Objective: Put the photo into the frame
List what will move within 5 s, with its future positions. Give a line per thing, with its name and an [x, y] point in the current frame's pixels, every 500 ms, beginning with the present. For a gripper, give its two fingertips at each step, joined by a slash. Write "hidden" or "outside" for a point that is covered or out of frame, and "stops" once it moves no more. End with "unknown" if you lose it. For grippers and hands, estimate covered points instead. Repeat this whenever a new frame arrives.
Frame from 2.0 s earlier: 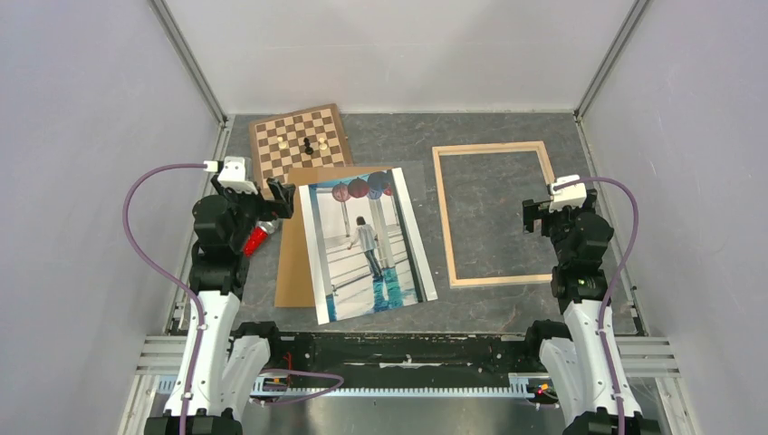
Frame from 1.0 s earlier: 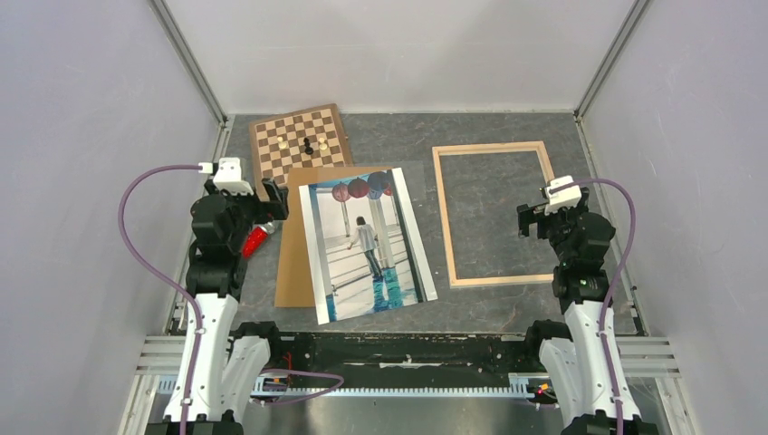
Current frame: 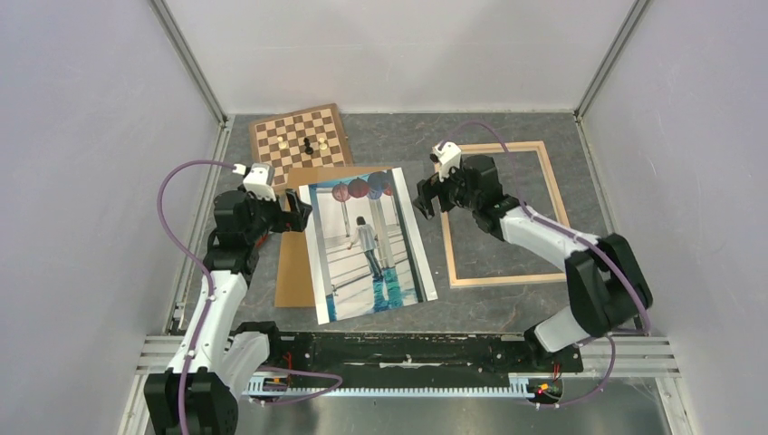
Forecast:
robot's left gripper: [279, 203]/[309, 206] [280, 200]/[310, 204] [281, 201]/[311, 205] [281, 202]/[311, 206] [282, 202]/[311, 206] [282, 202]/[311, 206] [282, 202]/[311, 206] [284, 201]/[313, 206] [295, 185]/[323, 192] [334, 155]/[358, 175] [341, 150]/[363, 172]
robot's right gripper: [414, 202]/[438, 183] [402, 198]/[424, 186] [406, 195]/[428, 185] [407, 193]/[429, 185] [404, 193]/[424, 186] [410, 190]/[422, 187] [418, 183]/[420, 182] [422, 179]/[422, 179] [427, 161]/[427, 161] stops

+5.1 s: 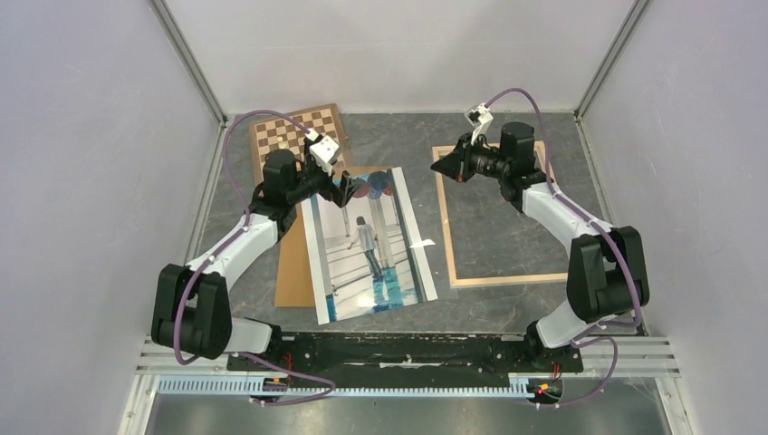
robot's left gripper: [337, 161]/[360, 182] [317, 165]/[341, 182] [324, 177]/[343, 192] [328, 180]/[343, 195] [337, 180]/[347, 196] [344, 183]/[348, 192] [344, 185]/[345, 188] [343, 185]/[343, 185] [343, 186]/[343, 186] [342, 189]/[342, 189] [348, 193]/[348, 193]
robot's right gripper: [433, 165]/[433, 165] [443, 169]/[444, 169] [448, 171]/[448, 171] [450, 171]/[451, 170] [450, 171]/[450, 171] [450, 171]/[450, 170] [452, 171]/[452, 171] [453, 171]/[456, 168] [450, 180]/[467, 162] [454, 183]/[471, 166] [450, 203]/[461, 185]

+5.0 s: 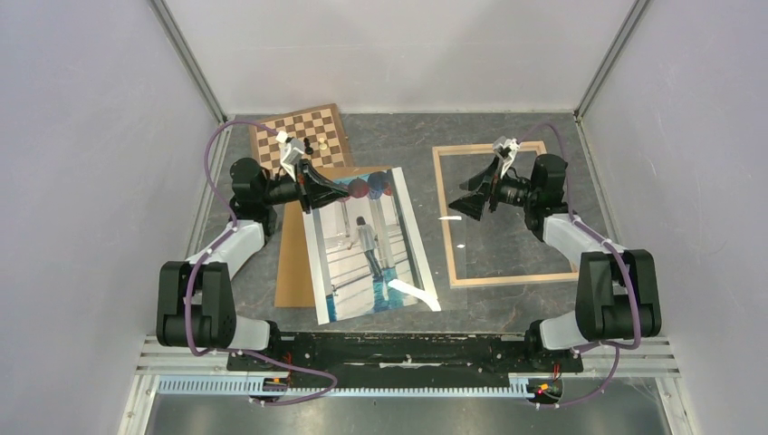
clear plastic sheet: [395, 233] [396, 232] [396, 231] [396, 231] [399, 231] [407, 229] [420, 227] [448, 229] [478, 235] [497, 239] [505, 240]
robot's left gripper: [349, 193]/[349, 193] [350, 185]/[350, 185] [350, 181]/[350, 181] [350, 181]/[350, 181] [350, 181]/[350, 181] [348, 175]/[352, 185] [341, 165]/[351, 180] [355, 181]/[371, 196] [379, 192]/[400, 204] [407, 188]/[431, 197] [419, 202]/[443, 209]
robot's right gripper: [450, 204]/[460, 186] [449, 215]/[455, 200] [450, 222]/[454, 212] [451, 227]/[452, 222] [453, 226]/[453, 224] [464, 221]/[464, 221] [477, 210]/[477, 210] [503, 213]/[503, 213] [532, 230]/[532, 230] [553, 249]/[553, 249] [558, 259]/[558, 259]

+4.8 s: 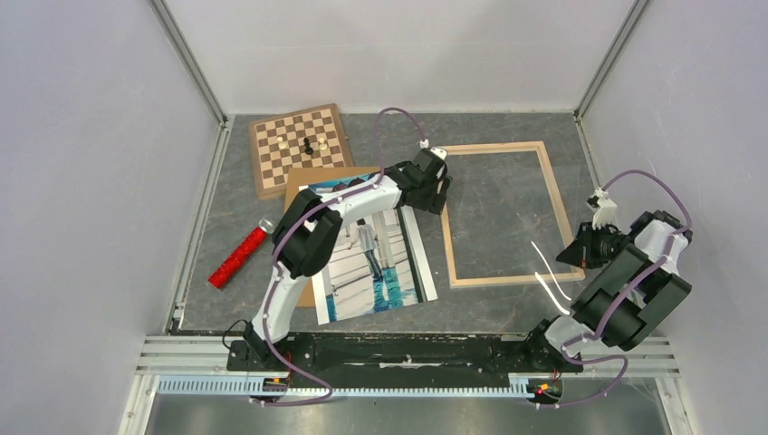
clear plastic sheet: [504, 240] [506, 241] [506, 243] [506, 244] [505, 242] [502, 236] [499, 228] [496, 224] [494, 221] [493, 217] [492, 215]
wooden picture frame: [502, 213] [501, 213] [501, 213] [500, 215] [494, 224] [492, 229] stops
robot's left gripper: [416, 201]/[439, 208] [425, 200]/[449, 204] [434, 207]/[445, 208] [439, 208]/[443, 209] [433, 213]/[436, 214] [430, 216]/[433, 217] [430, 217]/[433, 218] [423, 221]/[440, 227] [413, 218]/[435, 228] [413, 197]/[436, 209] [413, 195]/[436, 208]
robot's right gripper: [558, 256]/[558, 256] [557, 261]/[557, 260] [557, 262]/[557, 262] [557, 261]/[557, 260] [553, 259]/[553, 259] [553, 249]/[553, 249] [545, 240]/[546, 240] [542, 237]/[542, 237] [541, 234]/[542, 234] [540, 230]/[541, 230] [538, 226]/[538, 226]

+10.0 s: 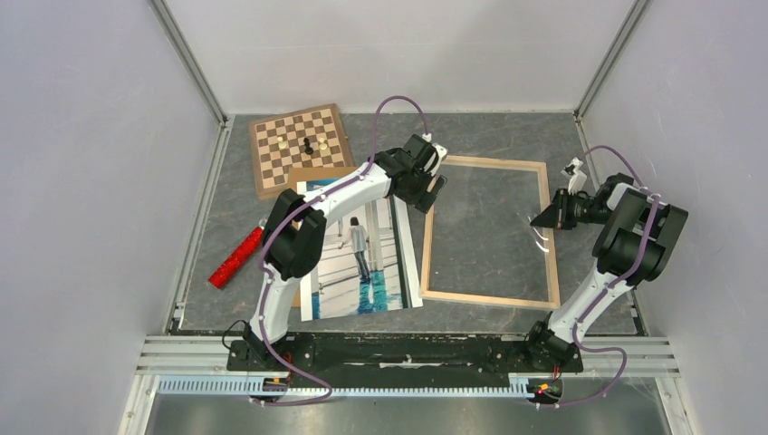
robot's left gripper: [404, 194]/[427, 208] [404, 195]/[427, 209] [402, 202]/[425, 216] [402, 202]/[425, 217] [403, 201]/[425, 218] [403, 199]/[424, 217] [400, 199]/[421, 218] [403, 202]/[424, 221] [402, 203]/[423, 223] [412, 183]/[433, 200] [424, 171]/[444, 182]
robot's right gripper: [532, 222]/[533, 222] [533, 221]/[533, 221] [536, 215]/[536, 215] [536, 214]/[536, 214] [538, 214]/[538, 214] [534, 218]/[534, 218] [535, 219]/[535, 219] [535, 223]/[535, 223] [536, 218]/[536, 218] [544, 203]/[544, 204] [545, 189]/[545, 189]

